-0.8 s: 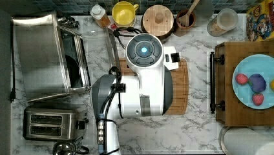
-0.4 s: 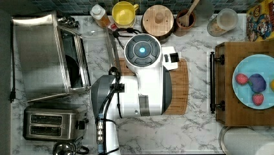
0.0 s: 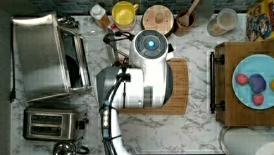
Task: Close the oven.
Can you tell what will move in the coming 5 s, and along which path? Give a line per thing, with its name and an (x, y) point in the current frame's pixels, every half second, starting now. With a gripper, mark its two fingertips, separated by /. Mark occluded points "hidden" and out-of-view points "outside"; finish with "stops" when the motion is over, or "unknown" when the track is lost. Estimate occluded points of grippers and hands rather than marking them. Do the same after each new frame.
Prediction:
gripper: (141, 70)/(138, 69) (128, 57)/(125, 57) (130, 46)/(127, 45) (138, 46)/(135, 46) (136, 55)/(133, 55) (127, 60)/(124, 59) (127, 54)/(125, 54) (123, 47)/(120, 47) (121, 43)/(118, 43) (122, 44)/(119, 45) (119, 53)/(116, 54)

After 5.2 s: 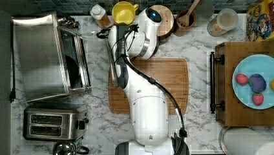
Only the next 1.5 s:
gripper: (119, 56)/(116, 56) (119, 56)/(116, 56) (115, 57)/(112, 57) (89, 55)/(86, 56)

